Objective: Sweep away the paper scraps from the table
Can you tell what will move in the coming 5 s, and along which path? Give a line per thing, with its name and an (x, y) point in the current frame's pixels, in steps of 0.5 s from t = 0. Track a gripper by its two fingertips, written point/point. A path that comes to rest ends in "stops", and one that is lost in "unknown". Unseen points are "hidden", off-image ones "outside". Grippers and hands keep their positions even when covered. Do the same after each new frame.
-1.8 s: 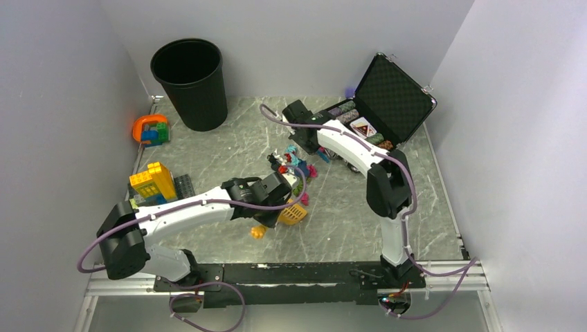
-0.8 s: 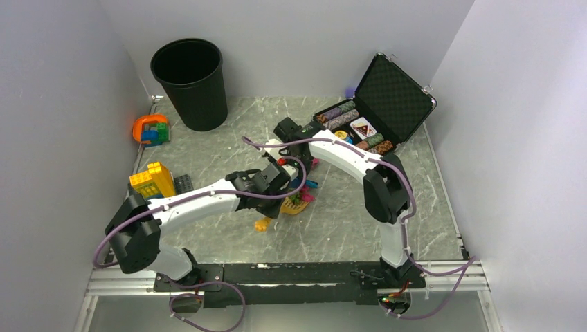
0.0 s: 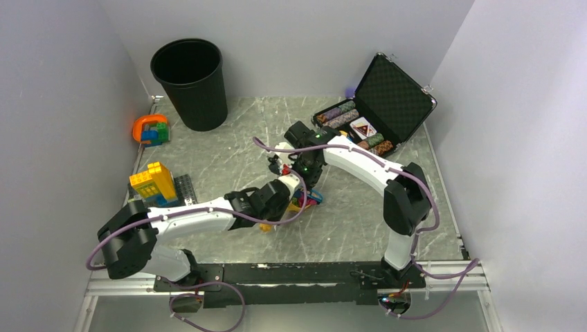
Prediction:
orange slotted scoop: (290, 205) (290, 204) (290, 200) (289, 183) (272, 144) (242, 96) (211, 68) (195, 58) (198, 59) (231, 80) (257, 130)
blue hand brush: (311, 193) (316, 178) (327, 161) (338, 153) (343, 154) (344, 155) (343, 156) (341, 156) (340, 157) (338, 156) (329, 159)
magenta paper scrap: (307, 202) (303, 199) (301, 194) (304, 176) (286, 135) (252, 83) (216, 52) hidden hidden hidden hidden
dark blue paper scrap: (299, 194) hidden hidden hidden hidden hidden (182, 46) hidden hidden hidden hidden
green paper scrap: (294, 202) (292, 202) (291, 199) (292, 180) hidden hidden (190, 53) hidden hidden hidden hidden
robot's left gripper: (279, 210)/(283, 212) (273, 217)/(276, 219) (272, 215)/(275, 217) (273, 202)/(277, 204) (257, 162)/(262, 163) (229, 110)/(233, 111) (204, 74)/(209, 74) (196, 85)/(197, 82) (194, 72)/(193, 69) (212, 74)/(212, 72) (250, 153)/(254, 153)
robot's right gripper: (308, 188)/(308, 187) (315, 176)/(316, 175) (329, 155)/(330, 154) (342, 149)/(343, 148) (347, 155)/(349, 155) (348, 156)/(349, 155) (347, 156)/(348, 155) (345, 156)/(347, 156) (344, 157)/(346, 156) (344, 155)/(346, 155) (336, 159)/(337, 159)

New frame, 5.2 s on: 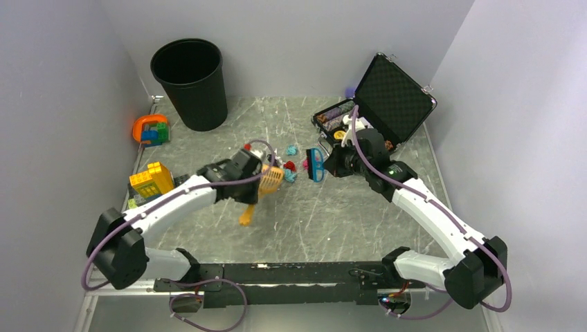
orange slotted scoop: (264, 188) (278, 208) (289, 215) (298, 219) (298, 219) (297, 219) (296, 218) (290, 207) (278, 194) (241, 181) (226, 182)
blue hand brush: (316, 164) (303, 173) (307, 187) (312, 201) (311, 200) (310, 198) (311, 194) (320, 180) (328, 164) (310, 152) (276, 155)
robot's left gripper: (253, 200)/(257, 200) (264, 216)/(268, 218) (278, 221)/(282, 223) (284, 225)/(287, 227) (280, 219)/(292, 228) (273, 218)/(292, 233) (277, 223)/(288, 231) (281, 227)/(284, 230) (262, 203)/(266, 205) (221, 192)/(226, 192) (213, 198)/(217, 198)
robot's right gripper: (324, 164)/(326, 164) (311, 169)/(313, 169) (314, 182)/(315, 181) (322, 197)/(323, 197) (320, 197)/(321, 197) (320, 197)/(321, 197) (319, 197)/(320, 196) (319, 196)/(320, 196) (339, 164)/(340, 164) (307, 143)/(308, 143) (274, 147)/(276, 148)

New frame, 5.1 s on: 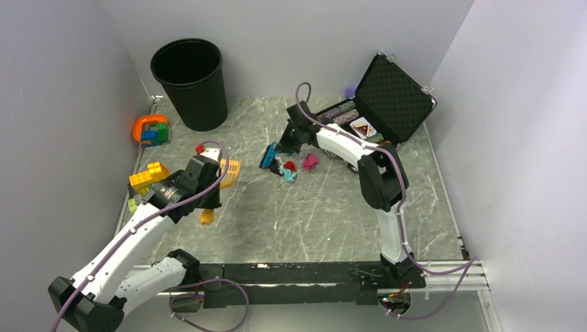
orange slotted scoop: (224, 183) (234, 186) (253, 196) (269, 206) (281, 214) (286, 214) (290, 212) (285, 211) (284, 209) (287, 206) (289, 202)
blue hand brush: (271, 155) (302, 170) (301, 153) (303, 151) (316, 166) (327, 163) (341, 170) (341, 165) (326, 169) (313, 173) (307, 177)
pink paper scrap: (311, 162) hidden (316, 165) (320, 167) (329, 175) (329, 175) (329, 175) (329, 175) (322, 180) (313, 187) (306, 193)
red paper scrap: (290, 166) (314, 177) (318, 184) (317, 184) (317, 184) (317, 184) (317, 184) (317, 184) (315, 189) (308, 195) (299, 200)
small light blue paper scrap: (292, 150) (298, 150) (298, 150) (306, 157) (319, 169) (317, 169) (317, 169) (317, 169) (311, 172) (305, 174) hidden
light blue paper scrap: (289, 174) (300, 187) (303, 187) (303, 186) (303, 186) (303, 187) (304, 186) (303, 186) (301, 187) (299, 188) hidden
black paper scrap: (275, 168) (298, 181) (309, 179) (310, 179) (310, 180) (309, 180) (309, 181) (309, 181) hidden hidden hidden
white paper scrap: (280, 165) (308, 177) (311, 179) (310, 178) (310, 179) (309, 178) (309, 178) (310, 178) (306, 180) (302, 183) hidden
robot's left gripper: (214, 199)/(218, 199) (223, 201)/(228, 202) (243, 211)/(247, 212) (252, 219)/(256, 221) (266, 224)/(270, 226) (270, 222)/(274, 224) (275, 221)/(278, 223) (269, 220)/(273, 222) (269, 217)/(272, 220) (271, 214)/(275, 216) (272, 212)/(275, 215)
robot's right gripper: (277, 150)/(278, 150) (311, 164)/(312, 165) (309, 143)/(310, 144) (308, 145)/(309, 146) (325, 162)/(326, 163) (338, 135)/(340, 135) (342, 164)/(343, 163) (337, 159)/(338, 158) (321, 164)/(322, 164) (309, 170)/(310, 169) (300, 174)/(301, 173)

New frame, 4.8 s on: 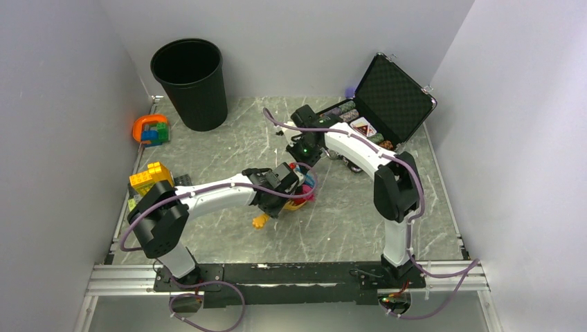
orange slotted scoop: (289, 202) (289, 203) (293, 204) (291, 197) (275, 152) (248, 96) (216, 66) (196, 66) (190, 54) (191, 51) (258, 85)
blue hand brush: (307, 176) (305, 179) (319, 161) (354, 152) (357, 161) (355, 164) (354, 165) (352, 166) (350, 166) (347, 165) (338, 163)
pink paper scrap: (307, 192) (302, 195) (307, 197) (307, 187) (290, 139) (258, 81) (231, 48) hidden hidden hidden hidden
red paper scrap: (300, 199) (297, 202) (300, 203) (300, 195) (283, 147) (253, 90) (217, 60) (188, 66) hidden hidden hidden
white paper scrap: hidden hidden hidden hidden hidden hidden (211, 55) (188, 57) hidden hidden hidden
robot's left gripper: (272, 212)/(275, 215) (274, 212)/(277, 215) (276, 216)/(279, 219) (275, 208)/(279, 211) (263, 169)/(267, 171) (238, 112)/(242, 113) (203, 79)/(206, 77) (202, 83)/(202, 79) (199, 68)/(197, 65) (199, 69)/(198, 66) (257, 106)/(260, 105)
robot's right gripper: (303, 172)/(304, 171) (302, 171)/(304, 170) (323, 156)/(325, 155) (358, 147)/(359, 147) (362, 163)/(364, 163) (360, 164)/(362, 164) (359, 165)/(361, 165) (357, 165)/(359, 165) (355, 166)/(357, 166) (353, 166)/(355, 166) (346, 165)/(348, 166)

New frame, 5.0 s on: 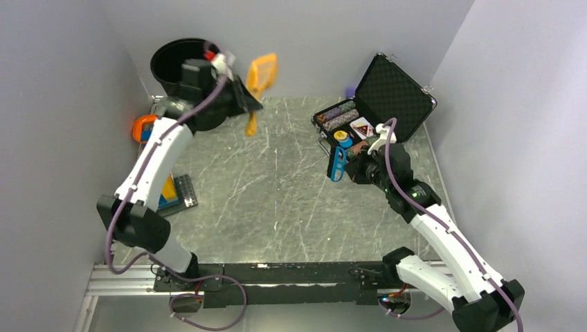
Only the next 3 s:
orange slotted scoop: (260, 86) (253, 160) (251, 163) (253, 164) (257, 163) (254, 167) (253, 167)
blue hand brush: (338, 163) (332, 173) (316, 166) (301, 156) (296, 159) stops
robot's left gripper: (258, 108)/(261, 107) (245, 176)/(249, 177) (240, 182)/(244, 182) (243, 181)/(247, 181) (242, 177)/(258, 177) (231, 164)/(258, 164) (214, 187)/(240, 187)
robot's right gripper: (346, 166)/(348, 166) (343, 177)/(344, 178) (326, 168)/(327, 169) (307, 145)/(318, 159) (325, 142)/(342, 151) (350, 159)/(374, 164) (361, 169)/(386, 173)

